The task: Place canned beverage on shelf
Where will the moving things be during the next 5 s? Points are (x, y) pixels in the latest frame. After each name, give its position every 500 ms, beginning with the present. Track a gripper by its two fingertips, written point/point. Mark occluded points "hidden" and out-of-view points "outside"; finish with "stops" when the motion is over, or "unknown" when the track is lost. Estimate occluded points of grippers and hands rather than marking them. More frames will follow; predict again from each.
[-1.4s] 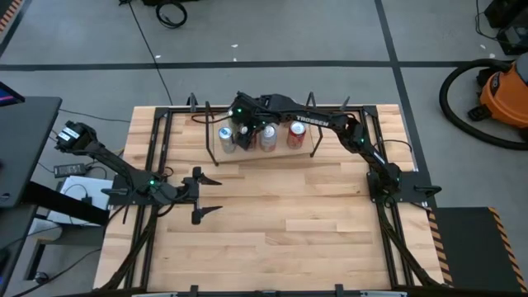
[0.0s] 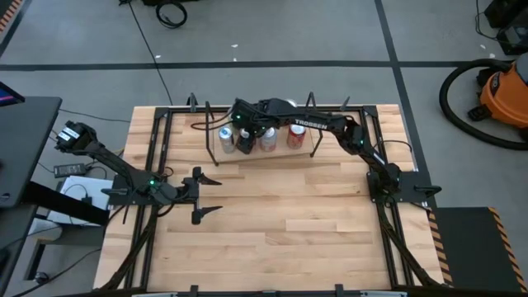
robot's left gripper: (222, 185)/(222, 207) (222, 185)/(222, 207) (220, 184)/(220, 207) (208, 178)/(208, 201) (205, 168)/(206, 191) (198, 160)/(200, 181) (198, 156)/(202, 179) (196, 152)/(202, 174) stops
robot's right gripper: (242, 144)/(251, 130) (242, 144)/(251, 129) (241, 132)/(250, 115) (248, 156)/(255, 138) (275, 172)/(280, 154) (307, 168)/(310, 152) (317, 166)/(318, 152) (316, 160)/(320, 146) stops

